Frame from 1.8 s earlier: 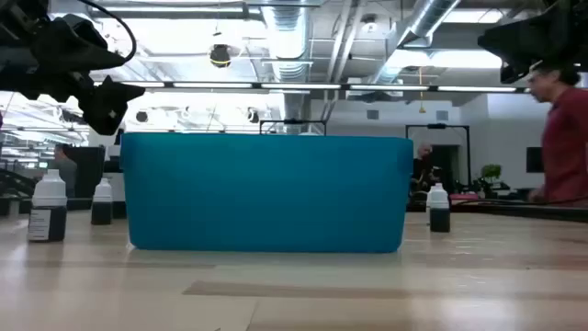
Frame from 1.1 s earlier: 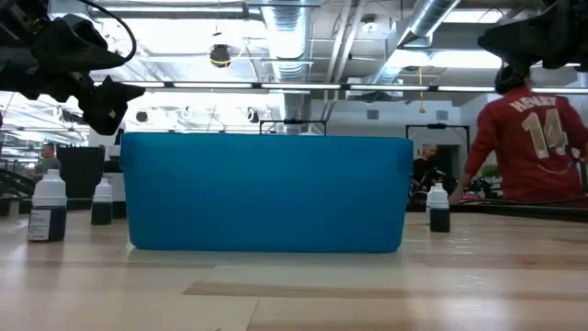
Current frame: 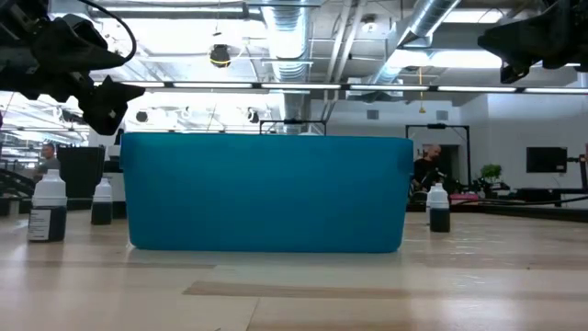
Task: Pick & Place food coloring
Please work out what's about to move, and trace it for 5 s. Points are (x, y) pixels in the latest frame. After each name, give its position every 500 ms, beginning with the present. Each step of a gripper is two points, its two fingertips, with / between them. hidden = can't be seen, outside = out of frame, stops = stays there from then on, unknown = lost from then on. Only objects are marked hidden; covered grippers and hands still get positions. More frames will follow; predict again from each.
robot's left gripper: (142, 95)/(123, 68) (144, 97)/(127, 71) (148, 97)/(133, 72) (146, 92)/(129, 69) (138, 36)/(117, 8) outside outside outside outside outside (130, 21)/outside
robot's right gripper: (483, 37)/(478, 41) (483, 43)/(478, 45) (483, 44)/(478, 45) (484, 6)/(479, 13) outside/(480, 5) outside outside stops

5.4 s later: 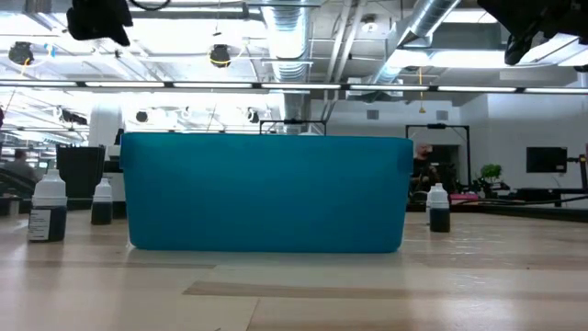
robot's left gripper: (128, 47)/(131, 30) (110, 80)/(115, 72) (112, 97)/(117, 94) (103, 111)/(103, 108) (103, 94)/(107, 91) (98, 86)/(105, 78) (89, 102)/(96, 102) (101, 92)/(110, 91) (107, 119)/(119, 122) (115, 130)/(129, 134) (114, 137)/(129, 141)

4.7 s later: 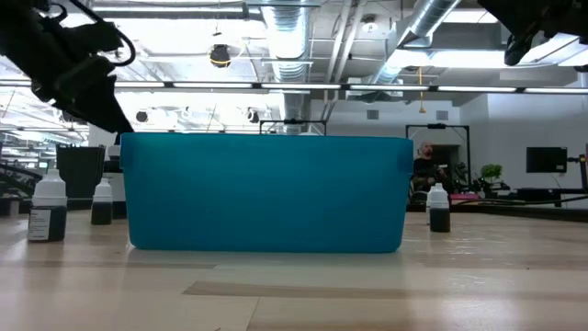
tall black-capped food coloring bottle: (118, 177) (118, 177) (118, 177) (118, 177) (118, 177) (118, 177) (118, 177) (118, 177) (118, 175) (119, 163) (120, 151)
robot's left gripper: (116, 130)/(131, 135) (114, 137)/(129, 143) (117, 137)/(130, 146) (119, 142)/(133, 152) (120, 142)/(133, 152) (120, 143)/(134, 153) (124, 146)/(142, 155) (131, 154)/(142, 160) (133, 155)/(139, 158) (132, 156)/(138, 159) (135, 145)/(142, 146)
robot's right gripper: outside outside outside (476, 14)/(472, 21) (475, 60)/(472, 65) stops

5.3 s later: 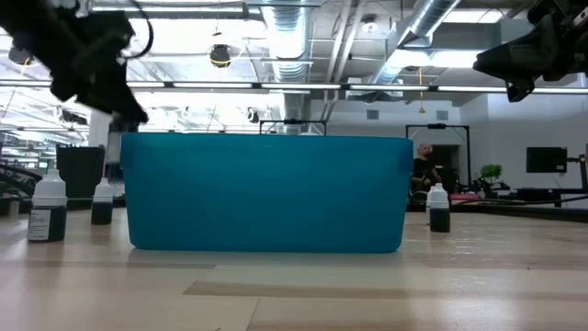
tall black-capped food coloring bottle: (120, 143) (139, 100) (157, 56) (182, 25) (212, 2) hidden hidden hidden hidden hidden hidden
robot's left gripper: (141, 122)/(146, 121) (171, 46)/(176, 42) (179, 23)/(183, 19) (186, 19)/(189, 11) outside outside outside outside outside outside outside

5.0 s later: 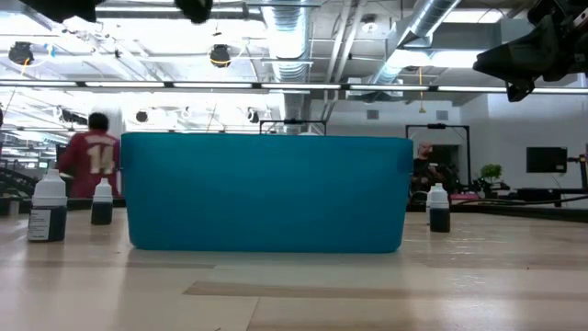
tall black-capped food coloring bottle: hidden hidden (263, 70) (303, 84) (318, 107) hidden hidden hidden hidden hidden hidden
robot's left gripper: outside (239, 24)/(237, 9) (270, 44)/(273, 35) (315, 65)/(320, 59) (326, 81)/(332, 77) (333, 116)/(340, 115) (335, 127)/(343, 126) (332, 141)/(339, 142) (337, 150)/(345, 152) stops

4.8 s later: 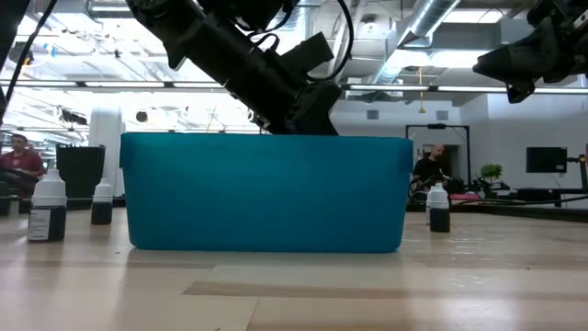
robot's left gripper: (337, 150)/(345, 153) (336, 150)/(346, 153) (336, 150)/(346, 153) (337, 150)/(348, 152) (335, 150)/(346, 153) (336, 150)/(347, 152) (331, 148)/(349, 153) (324, 82)/(343, 77) outside outside (170, 21)/(177, 7)
robot's right gripper: (476, 64)/(473, 69) (476, 64)/(473, 69) (476, 64)/(473, 69) (476, 64)/(473, 68) (476, 64)/(473, 68) (476, 64)/(473, 68) (476, 64)/(473, 68) (475, 53)/(472, 59) (474, 35)/(470, 42) outside/(453, 6) outside

